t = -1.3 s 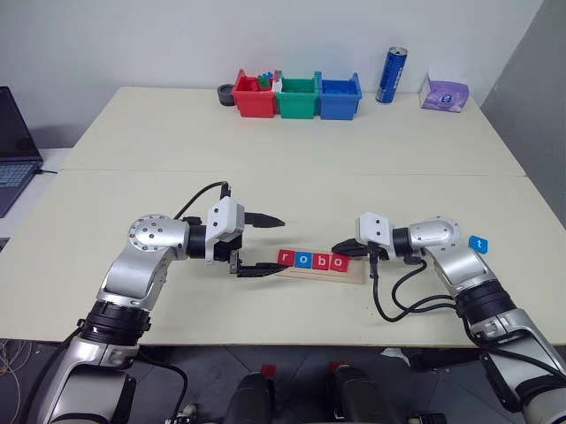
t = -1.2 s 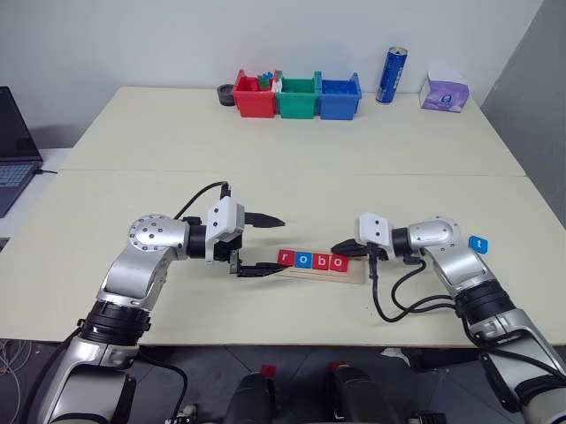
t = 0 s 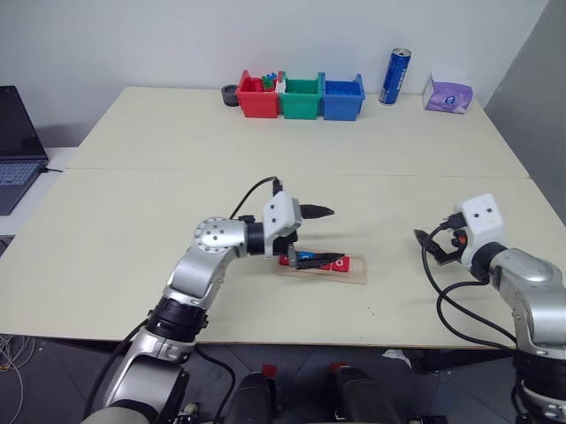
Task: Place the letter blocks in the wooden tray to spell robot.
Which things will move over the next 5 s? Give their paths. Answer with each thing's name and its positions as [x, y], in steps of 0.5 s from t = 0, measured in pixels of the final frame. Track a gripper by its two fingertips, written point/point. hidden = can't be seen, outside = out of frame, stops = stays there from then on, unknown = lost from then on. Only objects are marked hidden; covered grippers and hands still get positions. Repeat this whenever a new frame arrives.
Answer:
blue letter t block: hidden [478, 245] [478, 245] [477, 243] [465, 243] [419, 254] [388, 262] [388, 263] [386, 262] [384, 262] [372, 260]
left gripper: [335, 212]/[345, 254] [352, 211]/[363, 254] [349, 212]/[361, 254] [348, 210]/[359, 253] [346, 214]/[355, 257] [327, 232]/[333, 276] [313, 236]/[318, 280] [313, 233]/[317, 277] [315, 227]/[319, 271] [315, 230]/[318, 274] [310, 231]/[312, 275]
right gripper: [445, 216]/[414, 230] [500, 237]/[468, 241] [493, 240]/[456, 239] [490, 242]/[461, 239] [475, 246]/[452, 242] [431, 254]/[409, 254] [402, 251]/[378, 253] [410, 213]/[381, 231] [388, 241]/[378, 272] [385, 246]/[379, 275] [372, 247]/[367, 270]

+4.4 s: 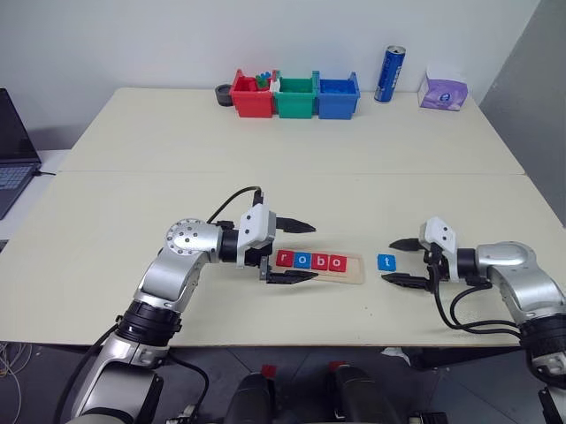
blue letter t block: [386, 262] [375, 260] [363, 258] [361, 263] [358, 265] [357, 265] [356, 265] stops
left gripper: [317, 230]/[319, 274] [311, 231]/[313, 275] [305, 231]/[307, 276] [304, 234]/[307, 278] [304, 234]/[306, 278] [303, 234]/[306, 278] [303, 234]/[306, 278] [303, 233]/[307, 277] [303, 231]/[307, 275] [266, 237]/[275, 277] [248, 250]/[267, 285]
right gripper: [388, 246]/[381, 276] [375, 247]/[370, 271] [361, 248]/[358, 266] [359, 253]/[356, 271] [357, 249]/[353, 281] [371, 252]/[368, 268] [368, 257]/[367, 261] [360, 260]/[360, 262] [357, 261]/[357, 262] [370, 258]/[366, 276] [368, 252]/[353, 289]

